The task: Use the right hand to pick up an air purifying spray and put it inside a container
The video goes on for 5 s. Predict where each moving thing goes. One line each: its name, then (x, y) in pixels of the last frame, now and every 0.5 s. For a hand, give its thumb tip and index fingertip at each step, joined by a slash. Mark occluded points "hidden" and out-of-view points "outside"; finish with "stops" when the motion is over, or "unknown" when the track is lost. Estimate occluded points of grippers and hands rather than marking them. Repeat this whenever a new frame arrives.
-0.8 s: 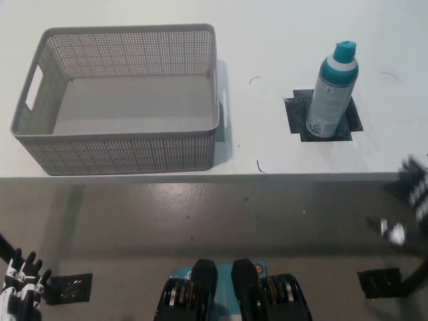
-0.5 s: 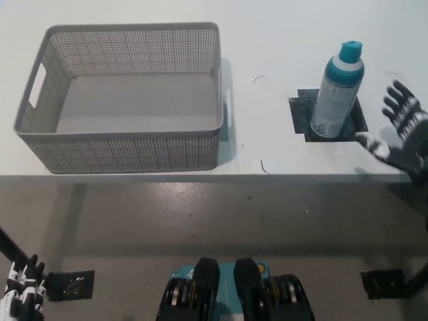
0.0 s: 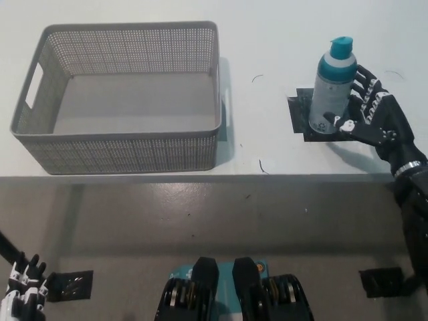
teal and white spray can: (332, 88) (326, 83) (327, 64) (362, 17) hidden (160, 17) (153, 50) (151, 102) (147, 108) (148, 112) (150, 115)
left robot hand: (53, 274)/(22, 253) (47, 275)/(15, 256) (46, 279)/(14, 261) (57, 280)/(29, 255) (71, 275)/(42, 250) (79, 272)/(47, 247) (81, 271)/(51, 246) (82, 275)/(51, 249) (73, 281)/(44, 256) (62, 281)/(33, 256) (55, 280)/(25, 255)
right robot hand: (325, 115)/(358, 66) (310, 105)/(341, 82) (312, 66)/(332, 73) (351, 15)/(370, 26) outside (150, 26)/(179, 3) (154, 67)/(170, 29) (166, 70)/(188, 7) (261, 145)/(290, 68) (343, 230)/(379, 199) (387, 279)/(427, 284)

